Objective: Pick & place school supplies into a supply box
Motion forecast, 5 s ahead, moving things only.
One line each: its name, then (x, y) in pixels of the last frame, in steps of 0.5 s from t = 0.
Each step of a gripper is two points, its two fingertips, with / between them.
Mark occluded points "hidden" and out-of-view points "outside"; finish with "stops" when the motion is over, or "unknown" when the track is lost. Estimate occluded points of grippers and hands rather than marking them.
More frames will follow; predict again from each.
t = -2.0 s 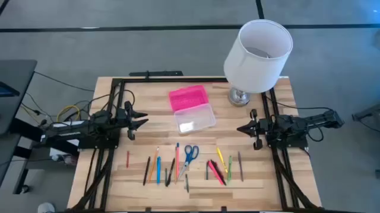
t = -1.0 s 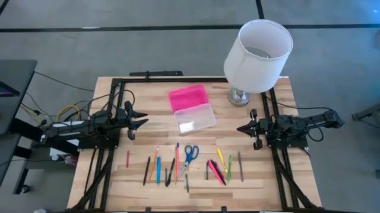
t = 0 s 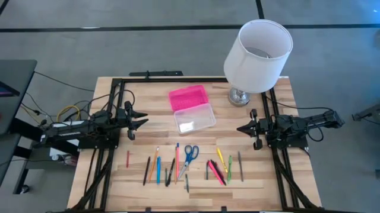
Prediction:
robot's left gripper: (148, 115)/(148, 119) (148, 115)/(148, 119) (148, 115)/(148, 119) (138, 109)/(139, 114) (123, 96)/(125, 102) (164, 113)/(163, 119) (159, 129)/(160, 133) (142, 144)/(145, 147) (128, 156)/(131, 158) stops
robot's right gripper: (236, 130)/(236, 130) (236, 129)/(236, 129) (237, 129)/(237, 129) (242, 121)/(242, 121) (259, 107)/(259, 107) (232, 117)/(232, 117) (214, 126)/(214, 126) (207, 132)/(207, 132) stops

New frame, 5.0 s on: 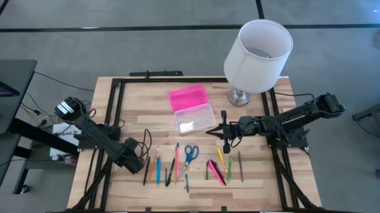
robot's left gripper: (126, 156)/(130, 159) (130, 158)/(133, 161) (131, 161)/(132, 161) (134, 159)/(135, 159) (139, 156)/(139, 156) (151, 145)/(151, 146) (180, 123)/(181, 123) (187, 116)/(188, 117) (188, 113)/(189, 118) (182, 123)/(182, 129) (176, 126)/(177, 132)
robot's right gripper: (206, 133)/(206, 133) (206, 133)/(206, 133) (206, 133)/(206, 133) (206, 133)/(206, 133) (206, 133)/(206, 133) (206, 133)/(206, 133) (206, 133)/(206, 133) (208, 134)/(208, 134) (209, 135)/(209, 135) (218, 142)/(218, 142) (236, 153)/(236, 153)

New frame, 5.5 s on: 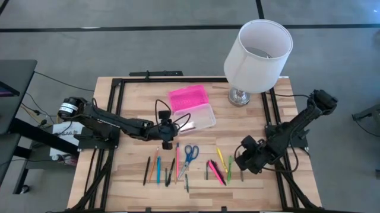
gray pen: (240, 166) (240, 166) (241, 166) (241, 167) (241, 167) hidden hidden (204, 122) (199, 119) (197, 116) (197, 115)
robot's left gripper: (178, 124)/(179, 130) (179, 124)/(180, 130) (181, 123)/(182, 129) (181, 123)/(182, 129) (181, 123)/(182, 129) (181, 123)/(182, 129) (177, 120)/(178, 126) (167, 124)/(168, 130) (164, 131)/(165, 137) (162, 133)/(164, 139) (157, 142)/(159, 148)
robot's right gripper: (243, 155)/(243, 155) (242, 160)/(246, 158) (239, 161)/(243, 159) (236, 167)/(240, 164) (241, 166)/(242, 165) (240, 159)/(241, 159) (233, 142)/(234, 141) (204, 123)/(204, 123) (196, 117)/(196, 117) (196, 115)/(196, 113) (197, 120)/(197, 115)

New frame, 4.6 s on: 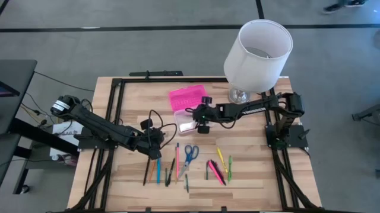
robot's left gripper: (162, 135)/(163, 141) (156, 146)/(158, 151) (149, 159)/(152, 164) (146, 161)/(150, 165) (144, 164)/(148, 169) (141, 165)/(144, 169) (142, 166)/(142, 167) (143, 158)/(144, 160) (147, 142)/(148, 143) (182, 119)/(182, 120) (195, 108)/(195, 109)
robot's right gripper: (196, 116)/(196, 112) (198, 121)/(198, 116) (206, 123)/(207, 119) (213, 129)/(214, 124) (212, 132)/(212, 127) (212, 132)/(212, 127) (212, 132)/(212, 127) (212, 132)/(212, 127) (212, 132)/(212, 127) (212, 134)/(213, 129) (214, 139)/(214, 134)

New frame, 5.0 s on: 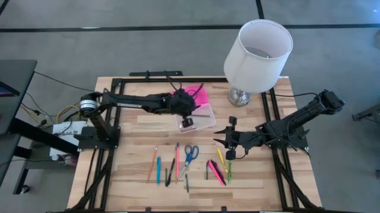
robot's left gripper: (195, 108)/(195, 109) (194, 109)/(194, 111) (191, 109)/(192, 115) (175, 125)/(175, 130) (174, 127)/(175, 133) (174, 126)/(175, 131) (174, 125)/(175, 130) (174, 126)/(175, 131) (174, 128)/(175, 134) (174, 131)/(175, 136) (171, 131)/(172, 136)
robot's right gripper: (214, 139)/(214, 134) (214, 139)/(214, 133) (214, 139)/(215, 134) (223, 145)/(225, 141) (224, 158)/(226, 155) (227, 166)/(231, 163) (229, 169)/(233, 167) (235, 169)/(238, 166) (236, 167)/(238, 164) (238, 162)/(239, 162) (239, 157)/(239, 157)

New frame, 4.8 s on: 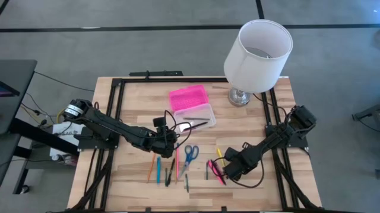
robot's left gripper: (173, 131)/(174, 137) (167, 131)/(168, 136) (159, 136)/(161, 141) (157, 140)/(159, 146) (157, 141)/(159, 146) stops
robot's right gripper: (239, 160)/(239, 160) (236, 150)/(236, 150) (225, 140)/(225, 140) (231, 144)/(231, 141) (233, 148)/(233, 143) (232, 149)/(232, 145) (233, 148)/(233, 147) (233, 147)/(233, 147) (230, 143)/(230, 143) (212, 130)/(212, 129) (199, 118)/(199, 117)

